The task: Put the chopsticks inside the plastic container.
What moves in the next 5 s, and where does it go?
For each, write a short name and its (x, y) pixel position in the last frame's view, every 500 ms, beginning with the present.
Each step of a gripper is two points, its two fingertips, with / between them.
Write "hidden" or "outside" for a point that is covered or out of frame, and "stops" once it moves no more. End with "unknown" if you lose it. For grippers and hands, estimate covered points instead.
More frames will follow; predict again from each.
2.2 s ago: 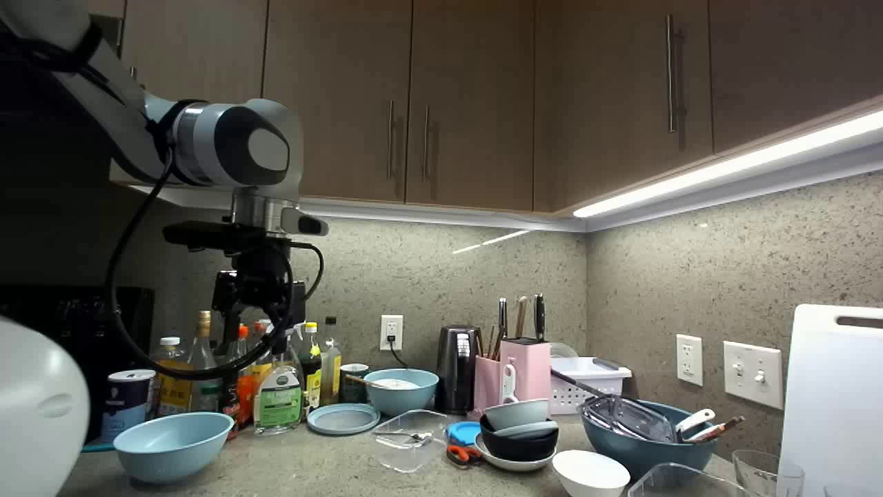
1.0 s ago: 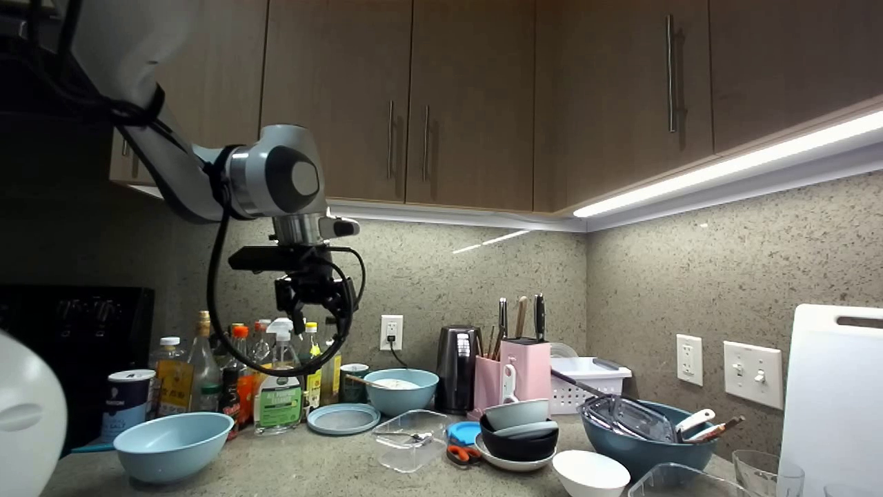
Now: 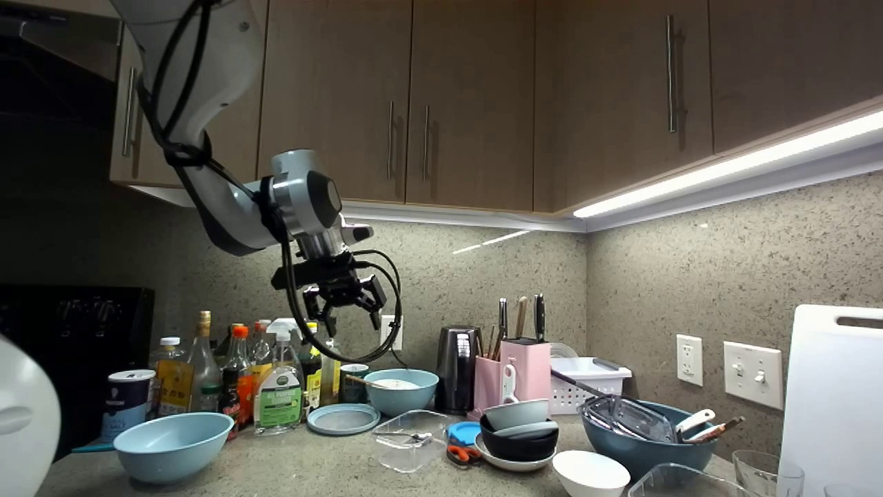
gripper: (375, 329)/(334, 335) (387, 342)/(349, 351) (391, 347)/(357, 359) (383, 355)/(348, 359) (396, 348)/(366, 351) (385, 359)/(356, 357) (375, 367)/(353, 358) (356, 375)/(337, 361) (337, 383)/(324, 364) (360, 381)/(347, 362) (364, 388)/(351, 369)

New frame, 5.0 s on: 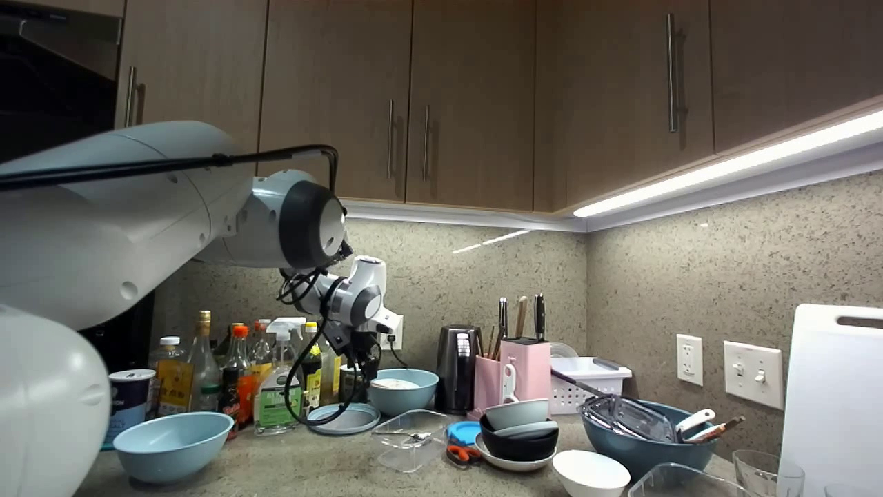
wooden chopstick: (378, 384) (378, 382) (379, 381) (378, 379) (364, 368) (350, 358) (358, 356) (376, 349) (378, 351) (389, 360) (389, 370)
wooden chopstick: (378, 385) (378, 384) (379, 382) (378, 380) (364, 369) (350, 358) (358, 357) (376, 350) (378, 352) (389, 361) (389, 370)
gripper: (364, 388)/(351, 369) (360, 390)/(353, 379) (356, 386)/(354, 384) (352, 381)/(351, 379) (323, 368)/(321, 367) (320, 357)/(319, 355) (325, 356)/(325, 355) (349, 351)/(349, 350) (349, 352)/(349, 350) (358, 364)/(358, 362) (353, 369)/(353, 367)

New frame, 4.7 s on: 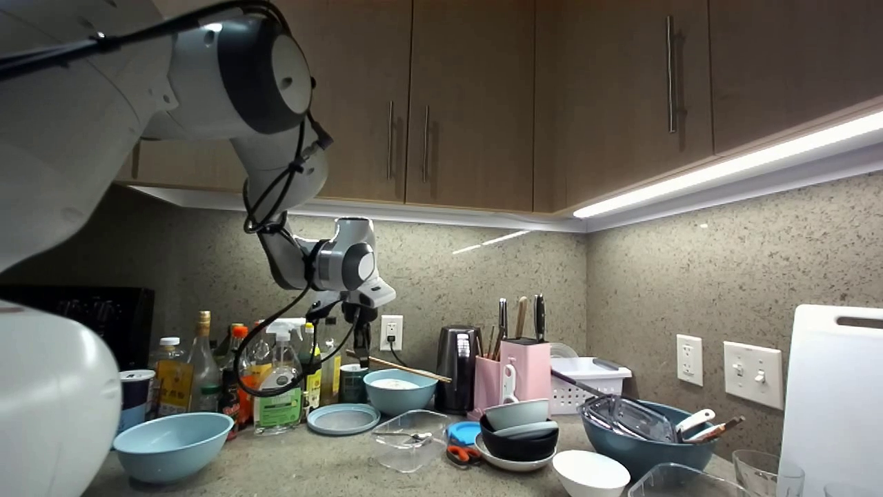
wooden chopstick: (397, 367) (382, 373) (356, 391) (357, 389) (373, 389) (386, 391) (395, 395) (410, 399) (413, 392) (409, 394) (417, 400)
wooden chopstick: (397, 367) (382, 373) (356, 391) (357, 390) (373, 390) (386, 393) (395, 397) (410, 401) (413, 393) (408, 396) (415, 402)
clear plastic container: (410, 440) (410, 440) (410, 440) (410, 440) (410, 440) (410, 440) (410, 440) (421, 439) (428, 430) stops
small metal fork: (404, 435) (404, 435) (404, 435) (404, 435) (404, 435) (404, 435) (404, 435) (414, 436) (420, 427) stops
gripper: (365, 367)/(365, 365) (346, 368)/(347, 366) (316, 373)/(318, 371) (322, 372)/(323, 370) (339, 371)/(339, 369) (355, 376)/(355, 374) (367, 381)/(368, 379) (389, 385)/(389, 383) (382, 377)/(382, 375) (373, 381)/(372, 379) (390, 384)/(389, 382)

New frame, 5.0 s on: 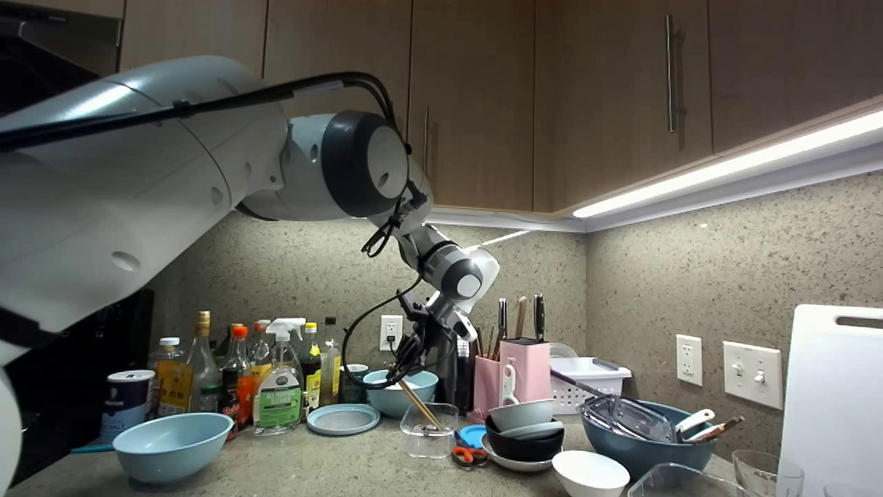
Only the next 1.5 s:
wooden chopstick: (417, 400) (422, 397) (408, 414) (407, 416)
wooden chopstick: (415, 402) (422, 400) (417, 427) (417, 428)
gripper: (390, 384)/(389, 382) (398, 385)/(396, 383) (401, 391)/(396, 378) (408, 392)/(397, 369)

